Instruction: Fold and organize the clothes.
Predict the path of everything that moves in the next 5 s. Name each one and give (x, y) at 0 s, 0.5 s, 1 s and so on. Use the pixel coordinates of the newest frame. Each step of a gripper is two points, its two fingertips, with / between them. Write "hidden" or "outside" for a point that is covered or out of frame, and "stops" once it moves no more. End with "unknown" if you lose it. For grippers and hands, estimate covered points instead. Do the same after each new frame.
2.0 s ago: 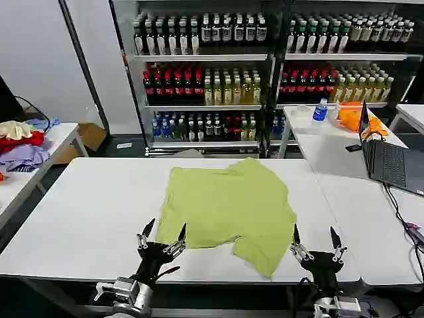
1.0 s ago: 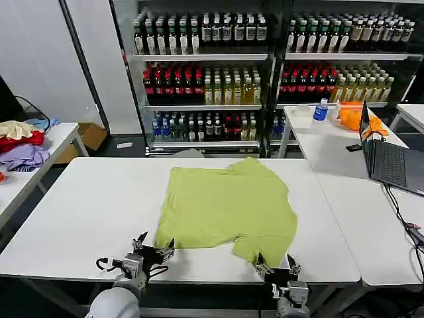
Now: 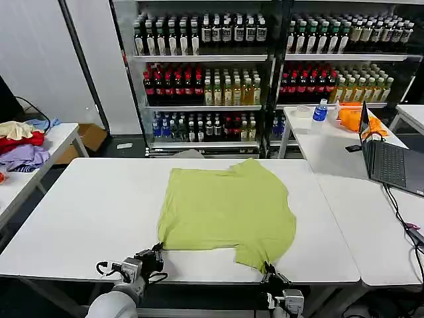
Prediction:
lime green T-shirt: (232, 212) (233, 220) (235, 215) (234, 210) (233, 207) (233, 207) (233, 207) (233, 207) (233, 207) (233, 207) (235, 221)
robot's left gripper: (162, 248)/(163, 248) (162, 250)/(162, 250) (161, 241)/(162, 242) (163, 226)/(163, 227) (168, 219)/(168, 220) (160, 218)/(181, 222) (158, 220)/(180, 224) (160, 226)/(181, 230) (170, 231)/(170, 231) (170, 235)/(171, 235) (170, 243)/(170, 243)
robot's right gripper: (266, 267)/(266, 267) (280, 264)/(280, 264) (293, 244)/(293, 244) (291, 219)/(291, 219) (283, 206)/(283, 206) (268, 212)/(290, 206) (273, 216)/(296, 212) (284, 229)/(307, 227) (292, 231)/(292, 231) (290, 236)/(290, 236) (296, 250)/(296, 250)

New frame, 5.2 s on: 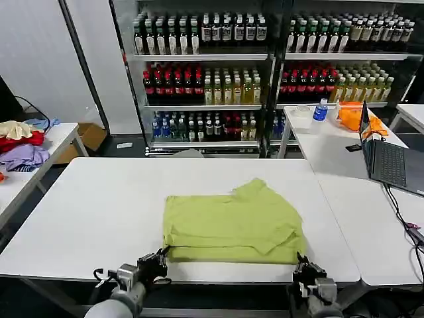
lime green T-shirt: (236, 227) (238, 237) (238, 237) (238, 237) (237, 237) (232, 234) (226, 233) (224, 233) (223, 235) (224, 239) (224, 244)
robot's left gripper: (158, 247)/(180, 252) (147, 247)/(171, 254) (147, 231)/(170, 237) (158, 211)/(179, 216) (166, 205)/(185, 210) (174, 207)/(175, 207) (173, 211)/(173, 211) (173, 208)/(173, 208) (171, 203)/(172, 203) (171, 214)/(172, 214) (168, 232)/(169, 232)
robot's right gripper: (287, 259)/(313, 258) (304, 255)/(332, 252) (299, 228)/(325, 226) (279, 203)/(300, 201) (266, 191)/(285, 190) (257, 188)/(267, 187) (254, 191)/(254, 191) (255, 190)/(255, 190) (263, 184)/(263, 184) (273, 199)/(273, 199) (277, 220)/(277, 220)

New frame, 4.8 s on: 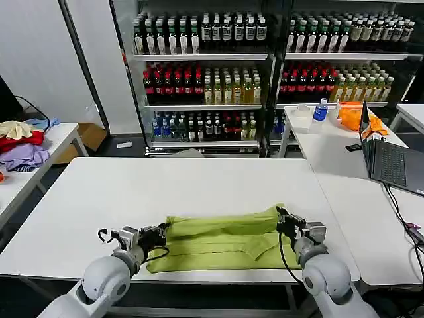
lime green T-shirt: (224, 242) (224, 246) (224, 246) (224, 246) (225, 246) (219, 245) (174, 232) (182, 233) (193, 235) (200, 237) (202, 237)
robot's left gripper: (169, 225)/(170, 225) (157, 232)/(177, 239) (152, 229)/(173, 235) (159, 240)/(165, 241) (164, 246)/(166, 246) (155, 238)/(156, 238) (114, 206)/(115, 206) (141, 201)/(141, 201) (185, 206)/(186, 205) (206, 216)/(222, 209) (217, 214)/(234, 208)
robot's right gripper: (277, 212)/(277, 212) (265, 228)/(287, 226) (272, 229)/(296, 227) (273, 237)/(297, 235) (272, 239)/(296, 237) (274, 238)/(298, 235) (273, 237)/(297, 235) (272, 239)/(296, 236) (269, 237)/(294, 234) (267, 235)/(291, 232) (266, 233)/(290, 231)

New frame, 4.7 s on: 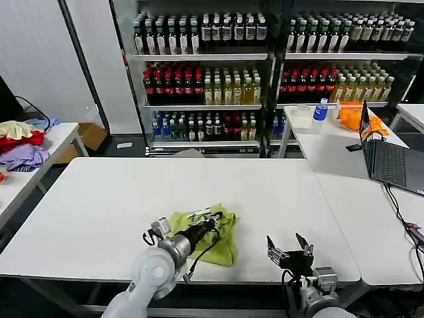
lime green T-shirt: (202, 237) (203, 237) (203, 237) (204, 237) (204, 238) (207, 237) (171, 223) (162, 216) (172, 214) (182, 213) (193, 213)
robot's left gripper: (213, 217)/(229, 211) (212, 212)/(229, 207) (161, 221)/(180, 218) (163, 230)/(181, 227) (180, 234)/(184, 232) (185, 236)/(187, 234) (169, 221)/(169, 220) (94, 175)/(95, 174) (136, 201)/(136, 201) (193, 211)/(194, 211) (223, 198)/(242, 207)
robot's right gripper: (267, 234)/(291, 232) (265, 233)/(289, 230) (264, 235)/(288, 232) (266, 236)/(290, 234) (268, 237)/(293, 234) (266, 237)/(291, 235) (268, 235)/(292, 232) (266, 233)/(290, 231) (270, 235)/(295, 233) (270, 240)/(295, 238) (274, 238)/(299, 235)

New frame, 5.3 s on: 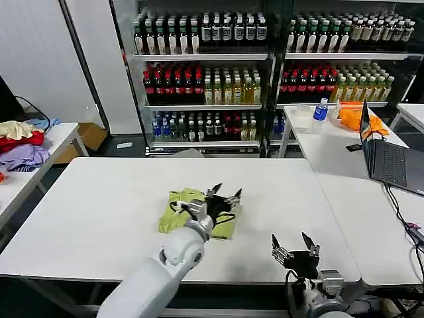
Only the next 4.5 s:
lime green T-shirt: (199, 214) (199, 214) (199, 214) (201, 213) (210, 209) (223, 203) stops
robot's left gripper: (224, 187)/(245, 193) (171, 186)/(193, 187) (140, 198)/(162, 198) (135, 200)/(157, 199) (135, 200)/(157, 199) (136, 202)/(158, 201) (141, 205)/(163, 204) (141, 207)/(164, 208) (143, 212)/(166, 214) (147, 216)/(171, 221)
robot's right gripper: (272, 233)/(297, 231) (250, 215)/(272, 215) (225, 197)/(244, 200) (227, 198)/(227, 198) (236, 193)/(236, 193) (246, 186)/(249, 186) (246, 179)/(264, 178) (266, 189)/(288, 187) (282, 209)/(309, 207) (288, 214)/(317, 211)

